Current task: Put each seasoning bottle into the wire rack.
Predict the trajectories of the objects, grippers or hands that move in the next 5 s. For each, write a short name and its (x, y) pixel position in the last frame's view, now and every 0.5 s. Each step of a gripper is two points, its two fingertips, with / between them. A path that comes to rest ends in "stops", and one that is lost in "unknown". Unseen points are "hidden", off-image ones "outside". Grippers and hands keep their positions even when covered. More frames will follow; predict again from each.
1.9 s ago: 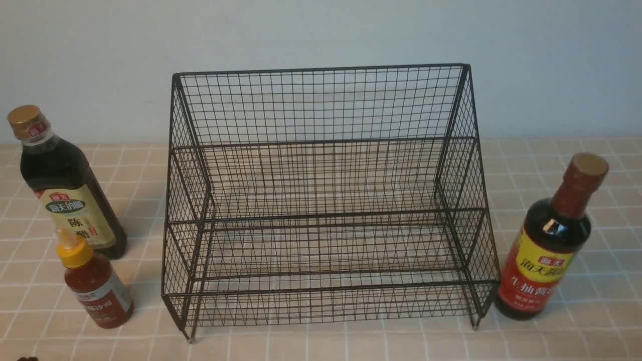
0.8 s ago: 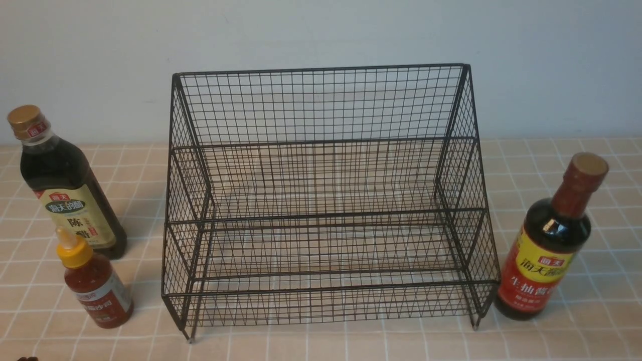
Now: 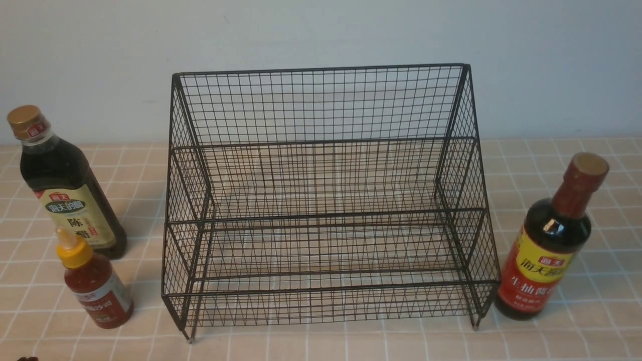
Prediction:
soy sauce bottle with red and yellow label: (548, 243) (548, 243) (548, 243) (553, 189) (561, 98) (492, 99) (427, 120) (429, 167) (428, 173) (427, 179) (426, 183)
right gripper: outside (572, 191)/(552, 145) (563, 201)/(548, 169) outside outside (485, 20)/(482, 2) (407, 60)/(404, 29) (398, 123)/(404, 98) outside outside outside

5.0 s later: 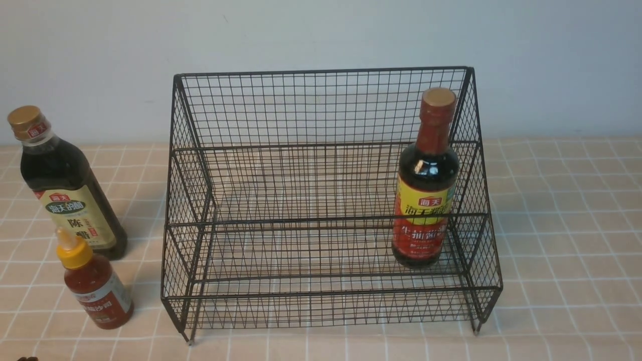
red sauce bottle with yellow cap: (95, 283) (95, 283) (95, 283) (95, 283) (95, 283) (95, 283) (95, 283) (95, 283) (95, 283) (79, 278) (81, 260)
left gripper: (21, 359)/(33, 358) (21, 359)/(33, 358) (21, 359)/(33, 358) (21, 359)/(33, 358) (21, 359)/(33, 358) (21, 336)/(35, 339) outside (62, 220)/(83, 271) (82, 239)/(109, 272) (70, 232)/(95, 269) (73, 204)/(91, 251)

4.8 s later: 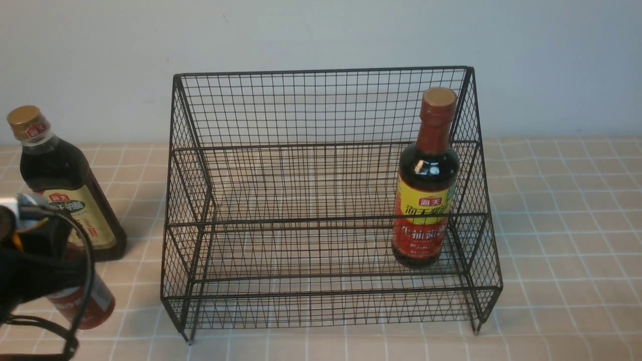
red sauce bottle with yellow cap: (67, 275) (102, 239) (189, 222) (225, 249) (229, 265) stops
dark vinegar bottle with cream label: (68, 189) (68, 189) (68, 189) (68, 189) (68, 189) (68, 189) (68, 189) (68, 189) (68, 189) (58, 180) (36, 115)
left gripper: (57, 223)/(80, 266) (97, 177)/(107, 230) (190, 158)/(198, 210) (241, 191)/(251, 237) (250, 211)/(259, 253) (177, 141)/(177, 193) (39, 89)/(41, 124) (20, 85)/(41, 113) (38, 98)/(66, 121) (36, 93)/(64, 115) (17, 71)/(45, 94)

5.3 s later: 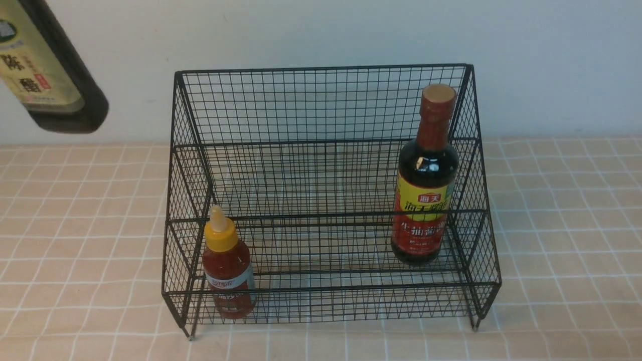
dark vinegar bottle with cream label: (25, 35) (159, 25) (208, 65) (224, 108) (227, 124) (230, 140) stops
left gripper: outside outside outside (226, 4)/(249, 17) (230, 16)/(250, 33) (234, 27)/(251, 50) (223, 0)/(239, 24) outside outside outside (0, 325)/(5, 329)

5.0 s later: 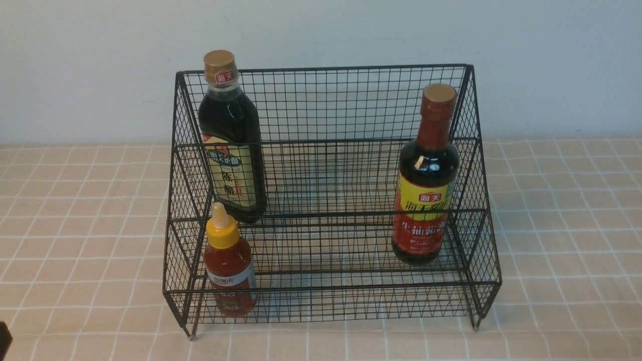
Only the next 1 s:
left gripper: (0, 325)/(5, 329) (16, 360)/(27, 359) (16, 360)/(27, 359)

